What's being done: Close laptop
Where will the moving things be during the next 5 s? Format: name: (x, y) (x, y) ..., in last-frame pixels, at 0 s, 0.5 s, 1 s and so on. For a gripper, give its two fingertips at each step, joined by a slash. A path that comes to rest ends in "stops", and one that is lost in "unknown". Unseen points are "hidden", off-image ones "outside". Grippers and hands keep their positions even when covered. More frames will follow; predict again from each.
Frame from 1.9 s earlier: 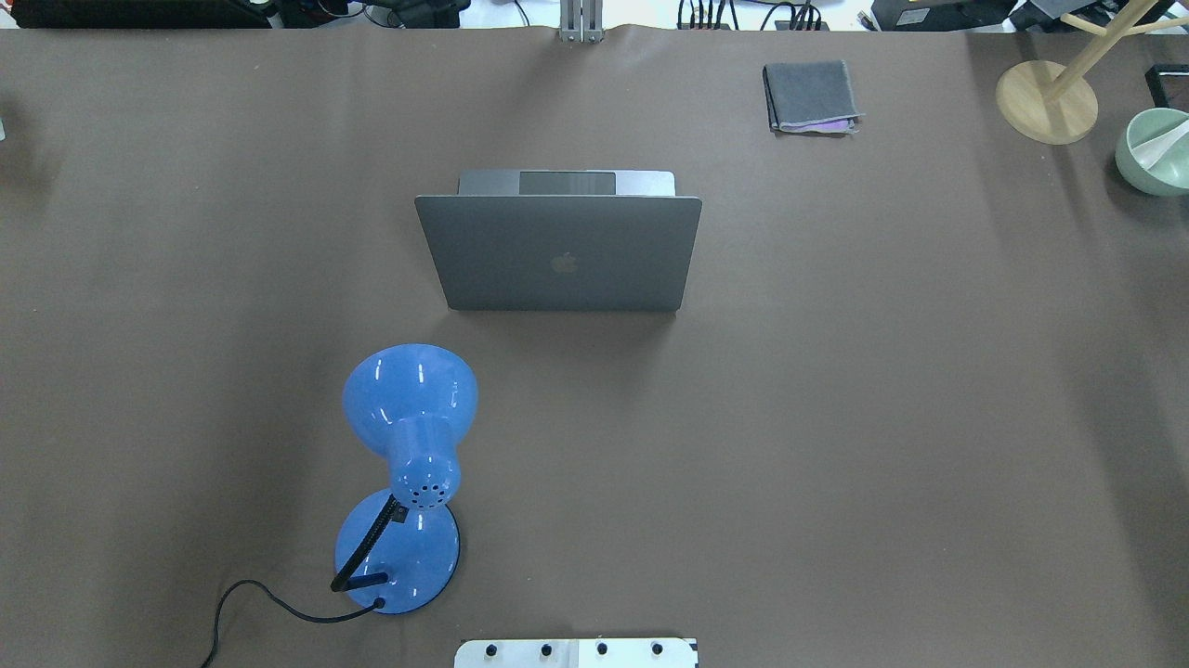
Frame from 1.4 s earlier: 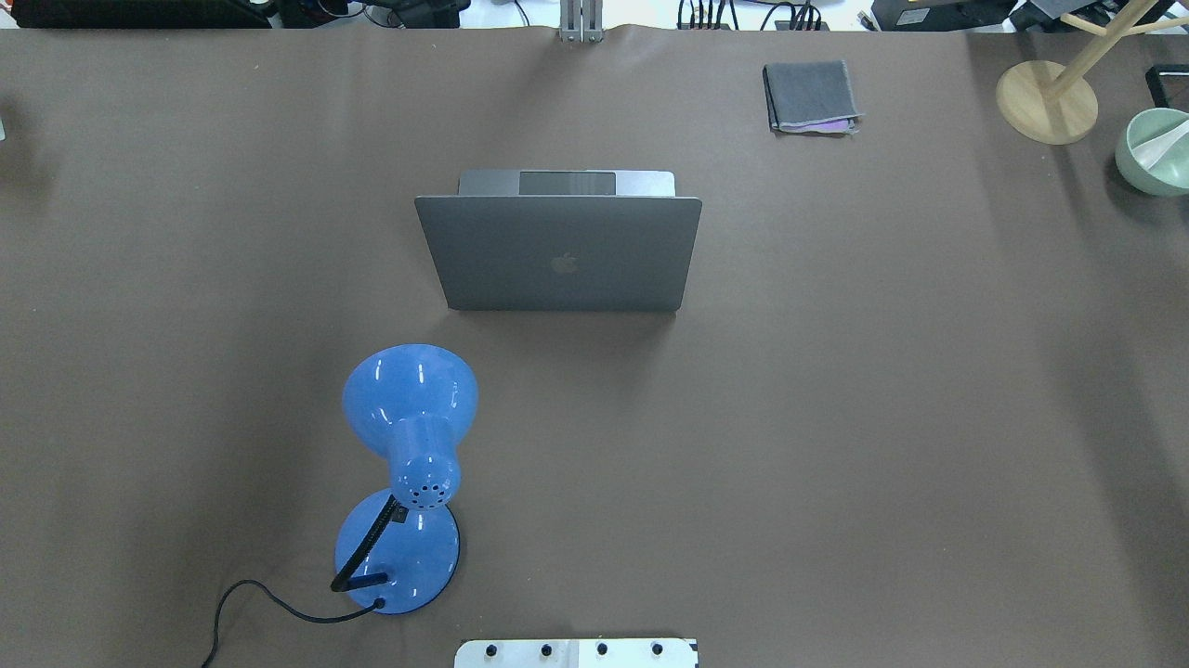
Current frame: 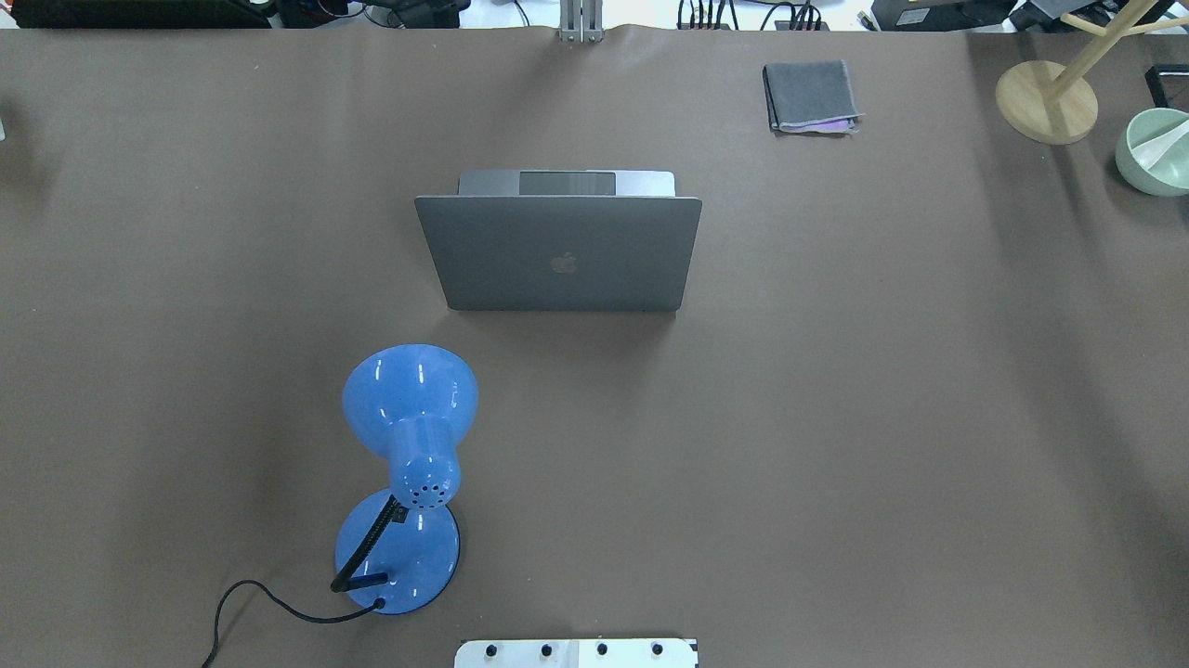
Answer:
robot's left gripper: outside (51, 132)/(111, 145) (208, 166)/(271, 162) (293, 183)/(364, 177) (355, 209)/(432, 209) (400, 250)/(455, 253) (439, 260)/(439, 260) (451, 249)/(451, 249) (453, 236)/(453, 236) (458, 215)/(458, 215) (460, 192)/(460, 192)
robot's right gripper: outside (1168, 223)/outside (965, 216)/(1045, 226) (820, 236)/(909, 249) (766, 270)/(851, 282) (725, 286)/(785, 296) (728, 288)/(728, 288) (709, 262)/(709, 262) (684, 227)/(684, 227) (668, 217)/(668, 217) (665, 185)/(665, 185)

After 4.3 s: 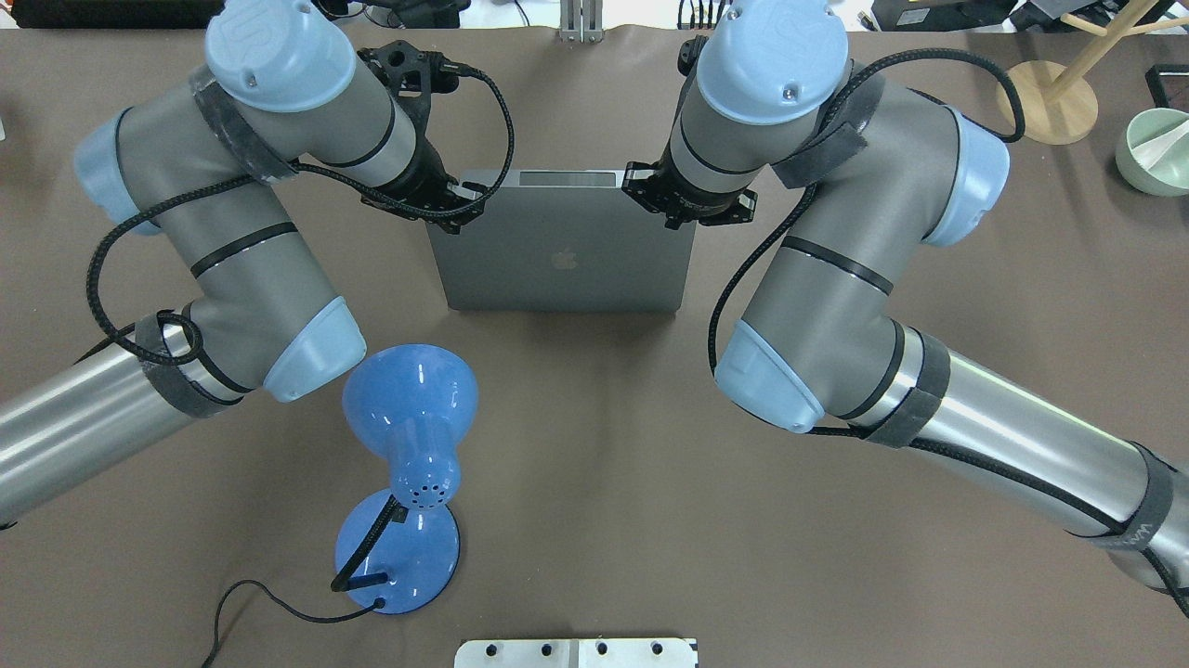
robot's left gripper: (455, 225)/(455, 225) (460, 202)/(460, 202) (459, 176)/(459, 176) (466, 150)/(466, 150) (467, 144)/(467, 144) (465, 151)/(465, 151) (464, 165)/(464, 165) (468, 177)/(468, 177) (471, 177)/(471, 177) (461, 162)/(461, 162) (322, 126)/(369, 135)
robot's right gripper: (672, 220)/(672, 220) (666, 200)/(666, 200) (662, 171)/(662, 171) (657, 163)/(657, 163) (654, 159)/(654, 159) (651, 161)/(651, 161) (646, 172)/(646, 172) (645, 182)/(645, 182) (643, 178)/(643, 178) (644, 165)/(644, 165) (740, 169)/(777, 174)

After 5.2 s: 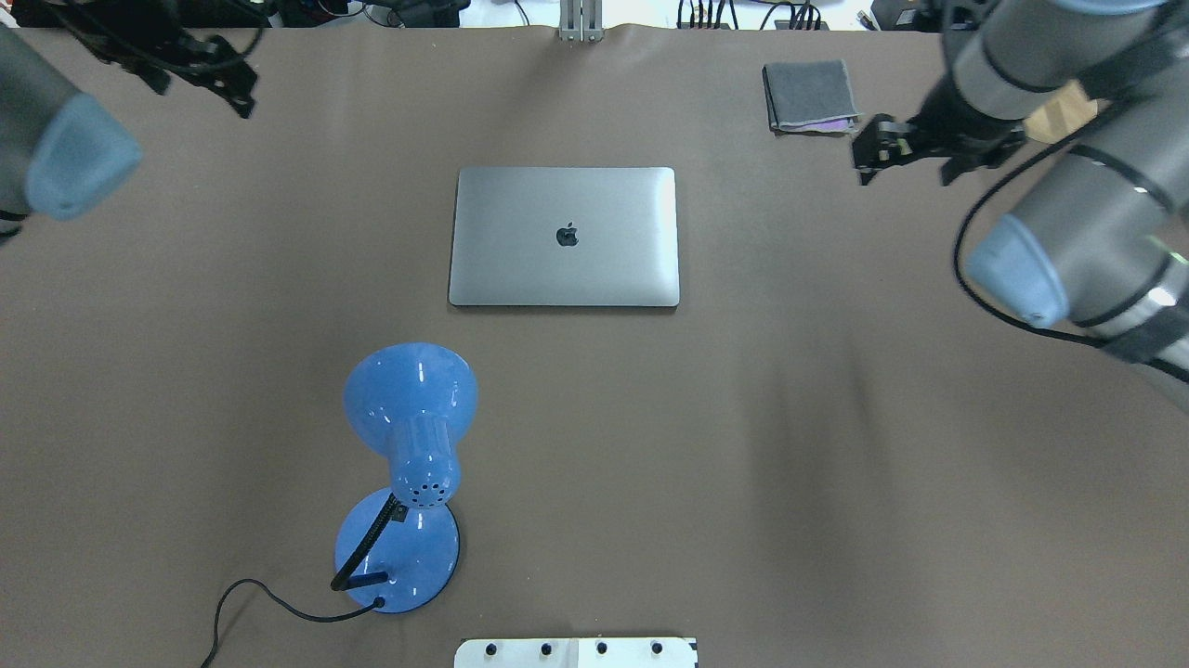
robot's left gripper: (180, 94)/(252, 115) outside outside outside stops
robot's right gripper: (858, 179)/(926, 179) (1186, 214)/outside outside outside outside outside stops

